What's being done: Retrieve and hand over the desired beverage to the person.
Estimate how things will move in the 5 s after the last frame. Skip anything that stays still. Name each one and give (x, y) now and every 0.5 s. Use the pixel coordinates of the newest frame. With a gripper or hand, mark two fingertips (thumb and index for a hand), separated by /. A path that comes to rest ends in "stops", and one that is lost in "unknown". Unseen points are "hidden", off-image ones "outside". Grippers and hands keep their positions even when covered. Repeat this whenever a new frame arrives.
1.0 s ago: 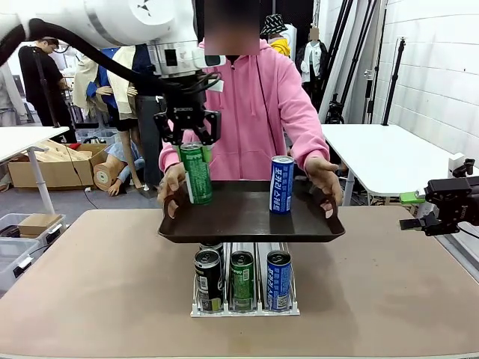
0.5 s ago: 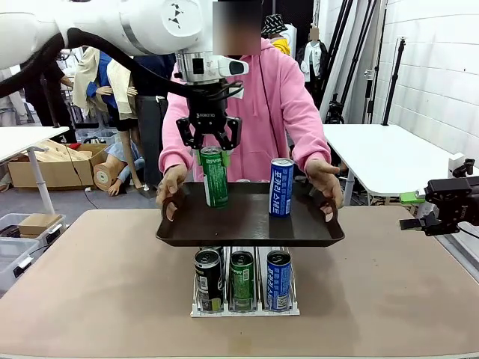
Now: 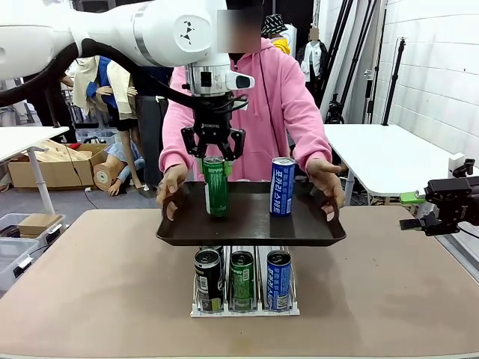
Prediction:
green soda can: (216, 187) (216, 194) (215, 191) (215, 190) (215, 188) (215, 187) (214, 186) (221, 172) (231, 150) (242, 128) (273, 119)
blue Pocari Sweat can: (281, 186) (282, 187) (281, 186) (281, 185) (281, 184) (281, 182) (280, 181) (283, 168) (289, 148) (294, 128) (309, 118)
dark brown serving tray: (251, 214) (251, 215) (251, 214) (250, 213) (250, 211) (249, 209) (249, 208) (254, 194) (263, 172) (271, 150) (294, 137)
hand on the left: (173, 191)/(160, 206) (174, 192)/(160, 207) (173, 190)/(159, 206) (173, 189)/(159, 205) (172, 187)/(158, 204) (172, 186)/(158, 203) (173, 185)/(158, 202) (180, 172)/(167, 190) (193, 151)/(183, 169) (205, 130)/(198, 149) (245, 122)/(242, 140)
hand on the right: (339, 168)/(343, 205) (338, 168)/(344, 206) (339, 168)/(343, 204) (340, 166)/(342, 203) (341, 165)/(342, 202) (341, 163)/(341, 201) (339, 162)/(340, 200) (339, 151)/(340, 187) (339, 132)/(341, 165) (339, 114)/(342, 144) (340, 106)/(344, 130)
robot's left gripper: (227, 176)/(205, 173) (227, 183)/(206, 180) (227, 181)/(203, 178) (233, 161)/(198, 158) (231, 155)/(196, 151) (231, 155)/(196, 151) (231, 155)/(196, 151) (231, 155)/(196, 151) (211, 126)/(174, 132) (142, 116)/(112, 139) (94, 135)/(81, 168)

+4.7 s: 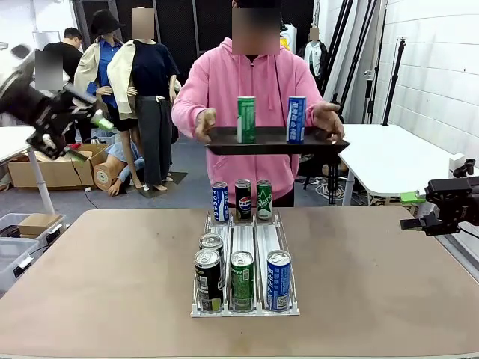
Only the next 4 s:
green soda can: (246, 120) (291, 119) (336, 118) (364, 128) (387, 137) (391, 138) stops
blue Pocari Sweat can: (296, 120) (317, 117) (337, 114) (352, 122) (372, 131) (376, 133) stops
dark brown serving tray: (275, 141) (307, 135) (339, 130) (360, 137) (382, 146) stops
hand on the left: (210, 122)/(204, 141) (268, 123)/(266, 139) (326, 123)/(328, 137) (364, 132)/(367, 145) (388, 139)/(393, 153) (377, 144)/(382, 157) (336, 147)/(341, 162) (301, 179)/(300, 189) (279, 198)/(275, 205)
hand on the right: (339, 107)/(343, 135) (341, 105)/(345, 126) (343, 103)/(347, 116) (351, 111)/(353, 122) (365, 118)/(366, 129) (358, 123)/(356, 132) (326, 128)/(324, 135) outside outside
robot's left gripper: (112, 129)/(89, 157) (83, 130)/(76, 165) (59, 146)/(61, 183) (55, 162)/(61, 198) (61, 171)/(67, 207) stops

